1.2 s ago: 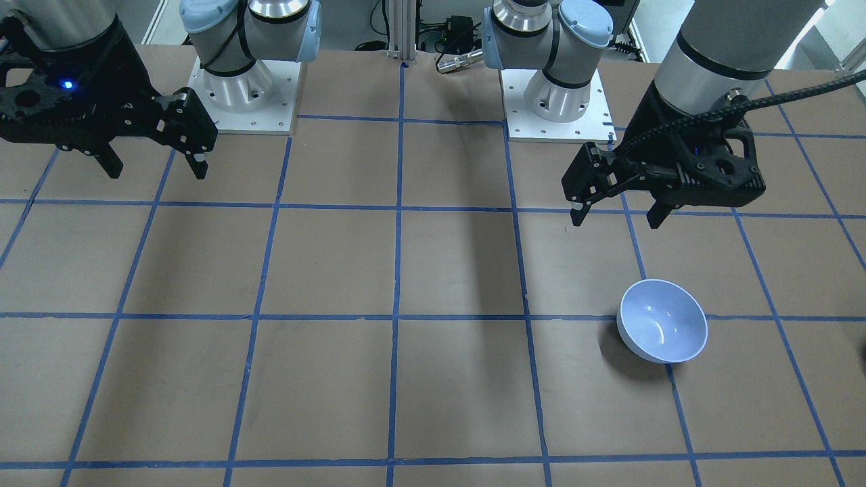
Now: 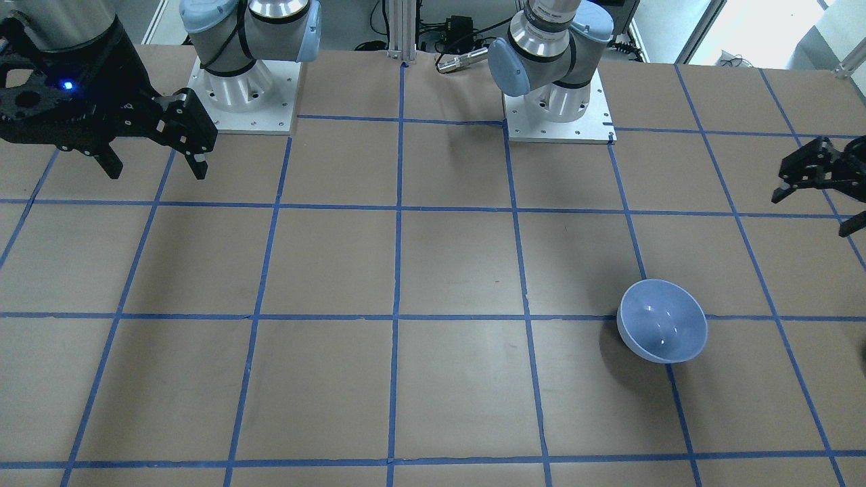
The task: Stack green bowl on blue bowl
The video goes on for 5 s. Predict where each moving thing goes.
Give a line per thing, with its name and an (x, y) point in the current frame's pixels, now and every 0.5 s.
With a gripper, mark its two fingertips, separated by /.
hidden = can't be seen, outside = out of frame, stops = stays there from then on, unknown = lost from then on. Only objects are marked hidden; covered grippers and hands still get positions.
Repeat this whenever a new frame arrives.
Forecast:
green bowl: hidden hidden hidden hidden hidden hidden hidden hidden hidden (789, 318) (708, 320)
robot's left gripper: (833, 230)/(772, 200) outside/(858, 233) outside outside outside outside outside outside outside (745, 275)/(743, 272) (673, 286)/(671, 283)

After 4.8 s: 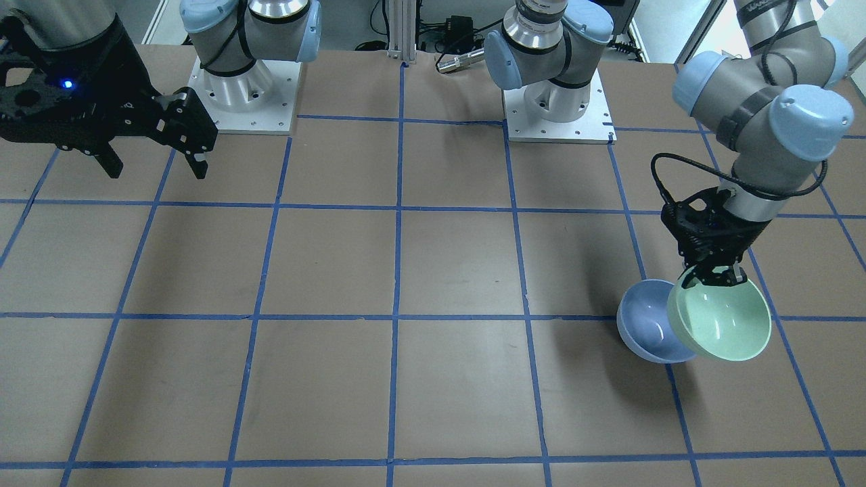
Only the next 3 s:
green bowl: (719, 319) (686, 320) (669, 318) stops
robot's left gripper: (686, 285)/(684, 282) (657, 286)/(655, 283) (684, 297)/(657, 268) (739, 243)/(689, 201) (719, 195)/(655, 166) (621, 188)/(554, 176) (605, 196)/(536, 188)

